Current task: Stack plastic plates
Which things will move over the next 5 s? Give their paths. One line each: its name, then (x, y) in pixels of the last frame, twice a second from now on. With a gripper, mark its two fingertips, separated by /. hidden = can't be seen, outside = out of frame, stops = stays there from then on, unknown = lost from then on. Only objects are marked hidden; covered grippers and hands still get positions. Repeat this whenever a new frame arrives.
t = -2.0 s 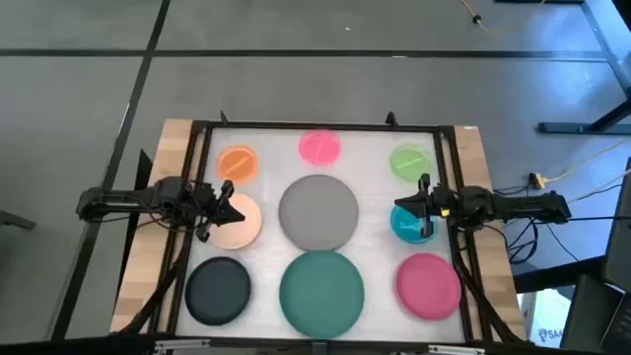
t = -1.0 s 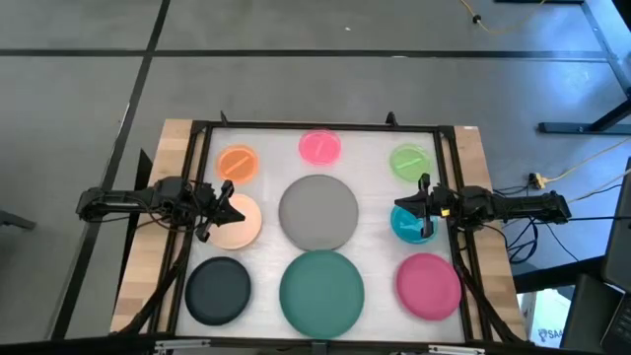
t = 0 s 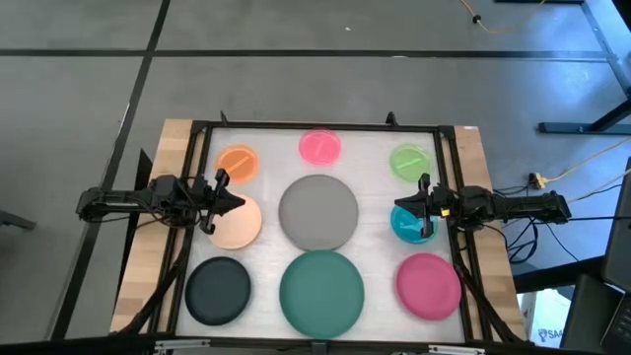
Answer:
large dark green plate: (321, 294) (321, 294) (321, 294) (321, 294) (321, 294) (321, 294) (321, 294) (322, 294) (324, 294) (326, 277) (327, 215)
robot's left gripper: (245, 202)/(245, 202) (247, 197)/(247, 197) (257, 198)/(257, 198) (282, 216)/(281, 217) (309, 239)/(309, 240) (297, 254)/(298, 263) (288, 256)/(294, 265) (292, 263)/(297, 271) (301, 262)/(302, 263) (306, 238)/(306, 238) (303, 184)/(303, 184)
robot's right gripper: (395, 203)/(395, 202) (395, 202)/(395, 202) (395, 197)/(395, 197) (393, 199)/(393, 199) (386, 215)/(386, 214) (376, 243)/(376, 242) (362, 248)/(362, 247) (363, 248)/(363, 248) (363, 248)/(363, 248) (367, 249)/(367, 248) (371, 247)/(371, 246)

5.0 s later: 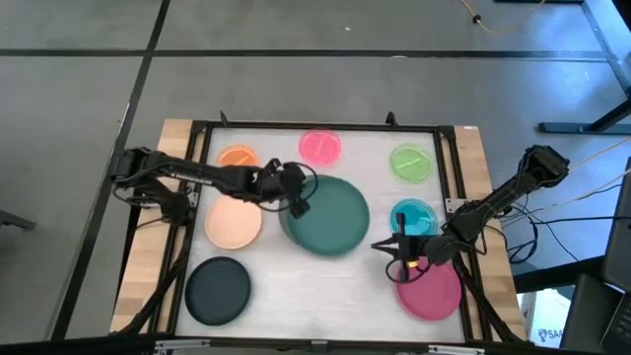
magenta plate: (428, 286) (428, 286) (428, 286) (428, 286) (428, 286) (428, 286) (418, 277) (400, 268) (369, 241) (341, 214) (321, 200)
robot's left gripper: (303, 184)/(303, 184) (299, 178)/(300, 181) (310, 197)/(313, 205) (321, 249)/(322, 258) (319, 272)/(319, 281) (321, 273)/(321, 282) (322, 272)/(321, 282) (321, 277)/(320, 286) (317, 291)/(314, 300) (309, 284)/(307, 293) (302, 272)/(301, 281)
robot's right gripper: (371, 247)/(371, 246) (372, 250)/(372, 250) (376, 261)/(375, 254) (378, 279)/(376, 268) (388, 308)/(388, 298) (404, 317)/(406, 306) (405, 309)/(407, 303) (401, 300)/(401, 300) (374, 271)/(374, 271) (345, 243)/(345, 243) (327, 227)/(327, 227)

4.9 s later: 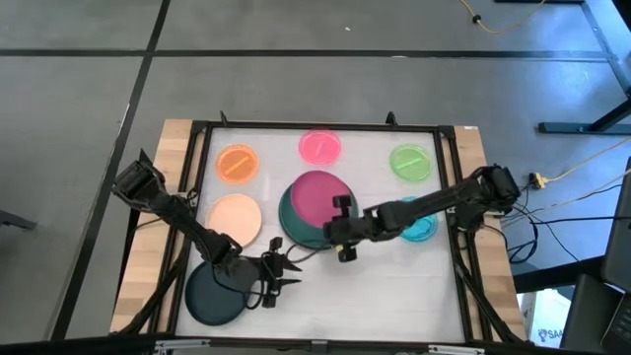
black plate: (218, 291) (218, 291) (218, 291) (218, 291) (218, 291) (218, 289) (220, 280) (233, 278) (269, 247) (310, 209) (320, 202)
robot's left gripper: (302, 272)/(301, 281) (303, 270)/(302, 279) (306, 260)/(307, 268) (282, 250)/(284, 258) (251, 273)/(256, 279) (246, 288)/(252, 293) (249, 288)/(253, 291) (249, 297)/(250, 298) (285, 284)/(285, 285) (313, 241)/(313, 241) (322, 228)/(322, 229)
robot's right gripper: (327, 228)/(327, 228) (327, 228)/(327, 228) (327, 237)/(327, 227) (355, 265)/(352, 254) (359, 262)/(358, 251) stops

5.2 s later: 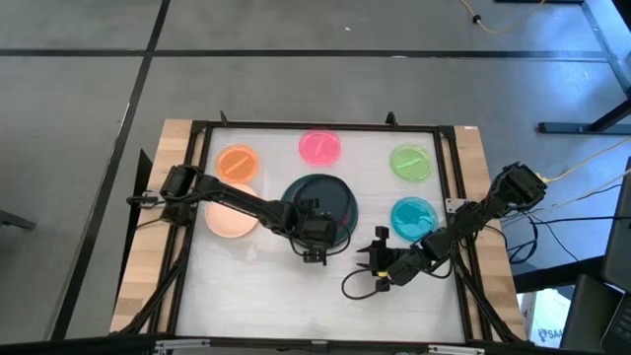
peach plate: (233, 210) (233, 210) (233, 210) (233, 210) (233, 209) (248, 201) (287, 191) (316, 194) (319, 199) stops
robot's left gripper: (322, 229)/(322, 230) (318, 237)/(318, 244) (290, 237)/(291, 244) (252, 231)/(256, 236) (246, 229)/(249, 234) (259, 229)/(259, 229) (300, 217)/(300, 217) (321, 221)/(321, 221) (322, 220)/(323, 226) (324, 250)/(324, 257) (325, 252)/(326, 259)
robot's right gripper: (357, 263)/(357, 252) (355, 259)/(356, 249) (356, 262)/(357, 252) (356, 262)/(357, 251) (356, 263)/(357, 252) (356, 261)/(357, 251) (356, 260)/(357, 250) (356, 267)/(356, 256) (380, 262)/(381, 252) (400, 243)/(403, 234) (399, 243)/(403, 234)

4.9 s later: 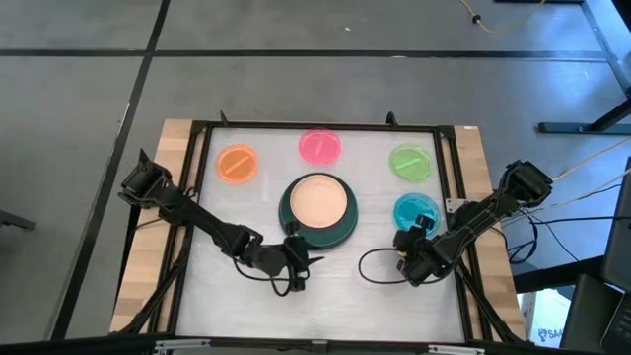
translucent blue plate: (417, 215) (421, 203) (421, 203) (421, 203) (420, 203) (409, 202) (409, 201) (409, 200) (408, 198) (365, 197) (329, 195)
robot's left gripper: (323, 251)/(324, 257) (323, 256)/(323, 263) (313, 263)/(313, 270) (306, 254)/(306, 260) (305, 254)/(306, 260) (305, 254)/(306, 260) (304, 257)/(304, 264) (305, 255)/(305, 261) stops
robot's right gripper: (400, 243)/(404, 234) (401, 233)/(404, 228) (405, 229)/(412, 216) (409, 226)/(415, 216) (408, 225)/(410, 221) (391, 220)/(392, 220) (383, 217)/(384, 214) (398, 221)/(402, 213) (398, 216)/(398, 216) (367, 208)/(367, 208) (334, 215)/(334, 215)

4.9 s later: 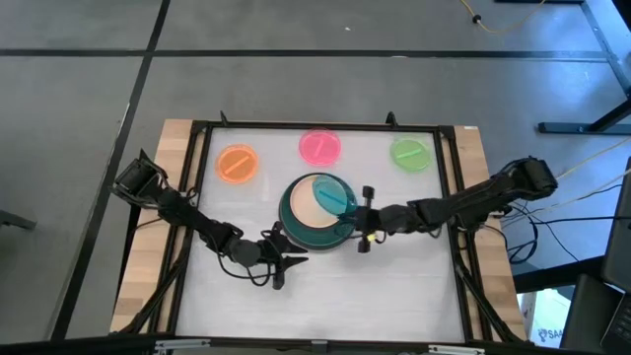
translucent light green plate: (410, 154) (410, 154) (410, 154) (410, 154) (410, 154) (385, 167) (353, 183) (327, 195) (323, 196) stops
robot's left gripper: (308, 253)/(308, 259) (307, 256)/(307, 262) (314, 236)/(314, 243) (318, 198)/(319, 204) (316, 203)/(317, 209) (316, 209)/(316, 215) (316, 210)/(317, 215) (312, 204)/(312, 210) (292, 175)/(294, 183) (261, 176)/(265, 184) (245, 177)/(250, 184)
robot's right gripper: (338, 215)/(338, 215) (324, 212)/(325, 207) (351, 203)/(354, 192) (391, 172)/(398, 165) (395, 169)/(403, 164) (393, 166)/(393, 165) (357, 181)/(357, 181) (338, 210)/(338, 210) (328, 219)/(328, 214) (322, 221)/(321, 210) (324, 222)/(323, 211)

